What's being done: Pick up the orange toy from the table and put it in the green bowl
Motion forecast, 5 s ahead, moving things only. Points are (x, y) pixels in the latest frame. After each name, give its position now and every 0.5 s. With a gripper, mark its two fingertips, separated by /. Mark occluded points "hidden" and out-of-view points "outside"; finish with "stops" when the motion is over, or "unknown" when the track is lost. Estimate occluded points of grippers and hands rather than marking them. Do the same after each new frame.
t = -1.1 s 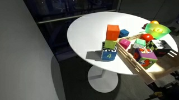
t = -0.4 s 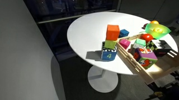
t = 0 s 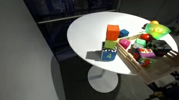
black robot gripper: outside outside outside (172, 11)/(178, 12) (167, 14)/(177, 15) (164, 14)/(175, 16) (162, 15)/(174, 16) (160, 17)/(171, 18) (156, 20)/(167, 20) (153, 22)/(165, 21) (152, 22)/(163, 21)

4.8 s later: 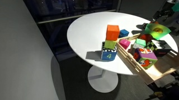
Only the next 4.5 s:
orange toy fruit: (154, 24) (154, 24) (155, 24) (156, 23) (157, 20) (160, 17) (164, 19) (158, 27) (155, 27) (153, 27)
black robot gripper: (153, 22)/(164, 21) (152, 22)/(162, 21) (152, 22)/(162, 21) (152, 22)/(162, 20) (154, 19)/(163, 17) (157, 15)/(166, 14) (162, 17)/(172, 15) (165, 19)/(175, 19) outside outside

